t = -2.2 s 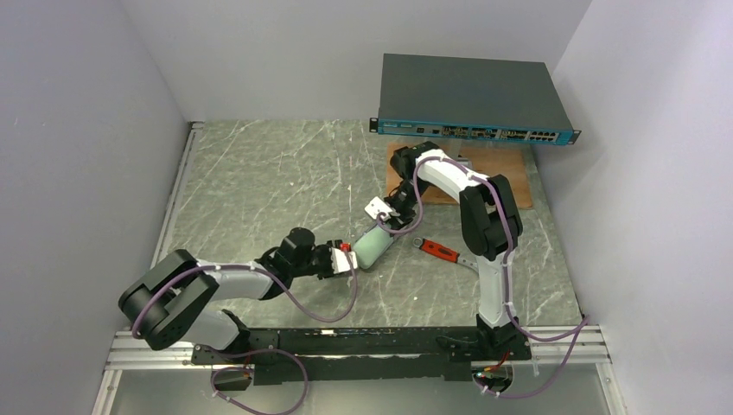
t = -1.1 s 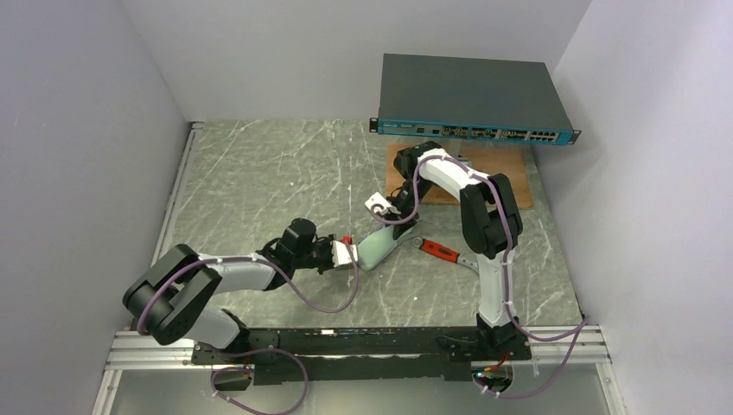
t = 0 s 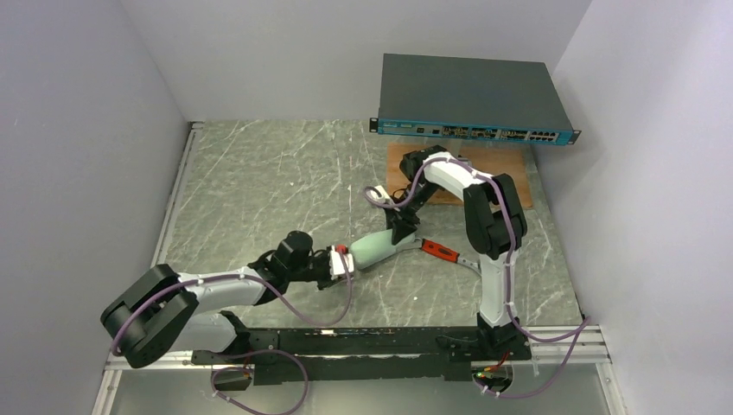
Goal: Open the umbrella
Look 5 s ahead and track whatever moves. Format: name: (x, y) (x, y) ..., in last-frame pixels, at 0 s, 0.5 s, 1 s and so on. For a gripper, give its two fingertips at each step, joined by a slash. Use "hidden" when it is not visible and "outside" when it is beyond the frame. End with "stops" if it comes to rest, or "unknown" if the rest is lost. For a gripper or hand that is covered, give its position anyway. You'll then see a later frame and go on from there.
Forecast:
mint green zippered case: (381, 248) (387, 254) (388, 255) (388, 255) (383, 249) (374, 238) (362, 232) (357, 235) (349, 245) (348, 246) (341, 223)
lavender and black folding umbrella: hidden hidden hidden hidden hidden hidden hidden hidden (350, 239) (348, 240) (339, 214)
robot's left gripper: (352, 268)/(353, 275) (349, 255)/(351, 272) (358, 264)/(358, 266) (357, 271)/(357, 271) (356, 274)/(356, 274) (348, 254)/(348, 254) (356, 244)/(363, 253) (312, 222)/(332, 241) (308, 206)/(323, 217) (313, 229)/(322, 237) (290, 216)/(306, 225)
robot's right gripper: (393, 244)/(389, 238) (398, 249)/(392, 243) (399, 249)/(393, 243) (398, 249)/(392, 243) (393, 246)/(390, 240) (380, 242)/(382, 237) (367, 232)/(371, 228) (364, 238)/(369, 226) (359, 256)/(357, 245) (360, 245)/(361, 232) (353, 243)/(355, 228)

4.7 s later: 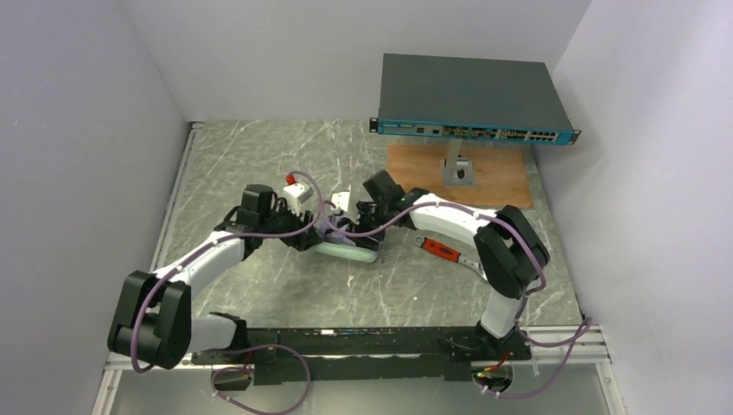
mint green zippered case: (347, 244) (335, 202) (322, 161) (325, 150) stops
lavender and black folding umbrella: (347, 236) (332, 192) (317, 148) (301, 159) (338, 215) (352, 251) (350, 252) (358, 256) (362, 259) (364, 257) (358, 252)
robot's left gripper: (308, 230)/(320, 239) (266, 209)/(285, 216) (218, 200)/(244, 204) (214, 193)/(246, 200) (236, 187)/(259, 220) (266, 219)/(276, 259) (321, 223)/(314, 257) (321, 228)/(318, 246) (324, 240)/(320, 257) (321, 253)/(321, 253) (269, 234)/(269, 234)
robot's right gripper: (357, 248)/(360, 230) (343, 225)/(343, 224) (317, 152)/(317, 152) (301, 150)/(301, 150) (366, 222)/(366, 222) (372, 258)/(373, 258) (361, 249)/(361, 248) (371, 256)/(371, 256) (373, 260)/(373, 259) (374, 259)/(374, 258) (393, 252)/(393, 251)

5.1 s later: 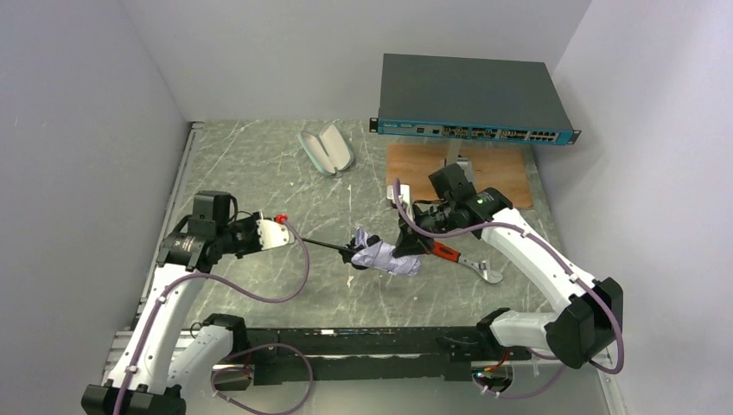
lavender and black folding umbrella: (357, 251) (364, 255) (366, 259) (365, 260) (368, 259) (361, 259) (351, 257) (341, 243) (335, 241) (320, 237) (318, 246)
robot's left gripper: (267, 233)/(268, 236) (306, 225)/(302, 260) (324, 240)/(320, 261) (326, 259)/(326, 259) (331, 256)/(331, 256) (320, 241)/(317, 264) (250, 244)/(250, 252) (240, 207)/(242, 229) (314, 204)/(311, 244) (352, 227)/(348, 263) (341, 244)/(341, 245)
robot's right gripper: (394, 253)/(394, 253) (387, 254)/(387, 254) (380, 257)/(380, 257) (380, 265)/(380, 236) (372, 275)/(371, 239) (380, 264)/(379, 256) (398, 265)/(398, 256) (398, 257)/(398, 248) (381, 260)/(381, 253) (366, 254)/(366, 247) (378, 264)/(375, 238)

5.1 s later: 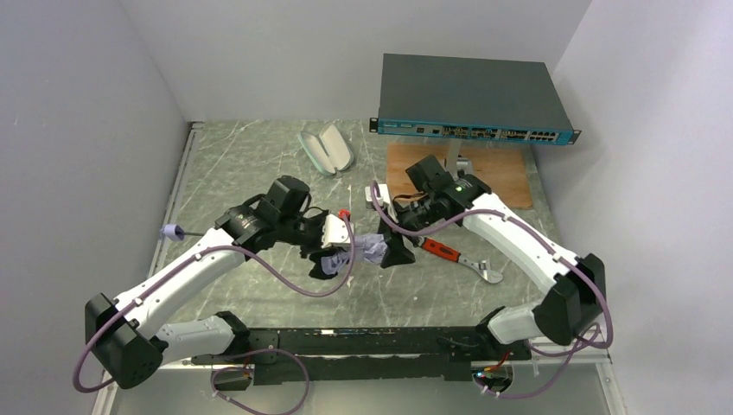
lavender and black folding umbrella: (318, 248) (317, 246) (317, 243) (317, 242) (316, 241) (317, 236) (318, 234) (314, 220) (320, 227) (324, 191) (321, 144)
robot's left gripper: (340, 246)/(340, 246) (340, 246)/(340, 247) (347, 217)/(347, 238) (358, 232)/(356, 246) (355, 238)/(353, 251) (355, 244)/(355, 246) (357, 241)/(357, 241) (349, 277)/(349, 277) (340, 223)/(337, 264) (301, 200)/(312, 239) (253, 149)/(278, 160)
robot's right gripper: (381, 265)/(377, 239) (375, 264)/(374, 247) (377, 254)/(377, 248) (373, 253)/(374, 247) (372, 253)/(373, 247) (373, 250)/(374, 245) (373, 248)/(374, 243) (368, 232)/(369, 229) (375, 235)/(376, 231) (376, 220)/(377, 213) (370, 178)/(374, 173)

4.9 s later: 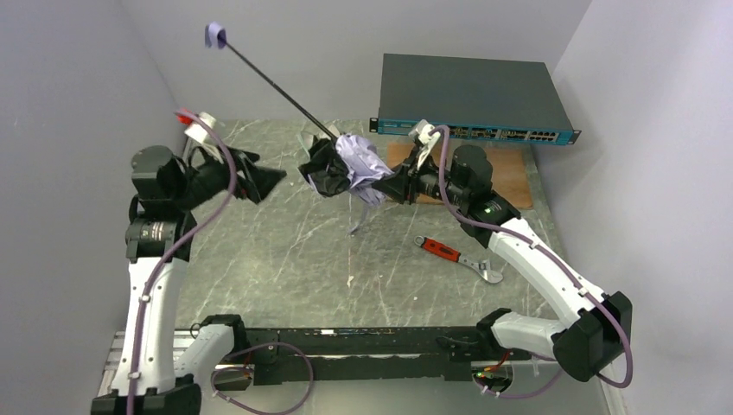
lavender and black folding umbrella: (325, 144) (284, 138) (260, 154) (254, 178) (302, 207) (278, 211) (304, 217) (318, 231) (325, 236) (323, 235) (319, 232)
robot's left gripper: (260, 156)/(285, 171) (236, 109)/(257, 112) (254, 109)/(256, 109) (275, 125)/(276, 126) (303, 164)/(304, 164) (305, 179)/(305, 180) (318, 180)/(318, 181) (335, 196)/(335, 197) (343, 201)/(343, 202) (339, 195)/(341, 211) (298, 206)/(306, 235)
robot's right gripper: (372, 182)/(376, 177) (333, 174)/(337, 168) (313, 186)/(317, 178) (353, 193)/(370, 163) (369, 203)/(386, 173) (375, 199)/(393, 169) (361, 168)/(378, 138) (330, 148)/(335, 130) (316, 169)/(320, 155) (314, 164)/(315, 164) (323, 163)/(323, 163)

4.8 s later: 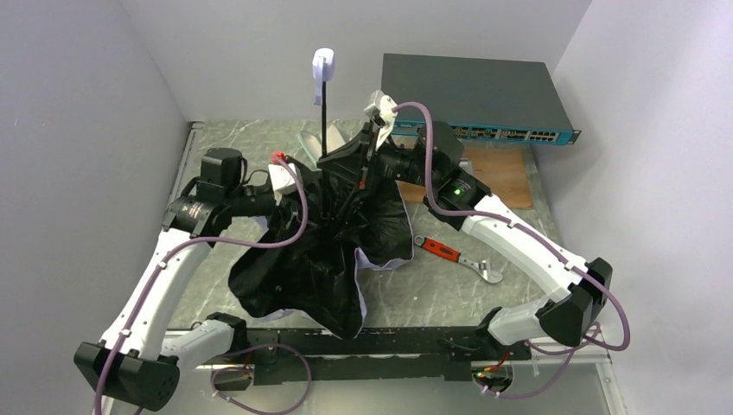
robot's left gripper: (310, 195)/(317, 225) (265, 212)/(276, 234) (276, 182)/(289, 214) (305, 210)/(306, 232) (304, 223)/(304, 239) (283, 213)/(284, 242) (274, 195)/(284, 223) (277, 187)/(290, 195) (292, 194)/(303, 191) (313, 208)/(321, 201) (261, 207)/(272, 194)
robot's right gripper: (318, 161)/(318, 160) (319, 174)/(320, 173) (316, 200)/(328, 172) (332, 221)/(337, 206) (336, 238)/(337, 230) (360, 260)/(360, 247) (352, 243)/(355, 220) (299, 183)/(310, 158) (299, 181)/(299, 180) (307, 179)/(308, 178) (305, 188)/(305, 187)

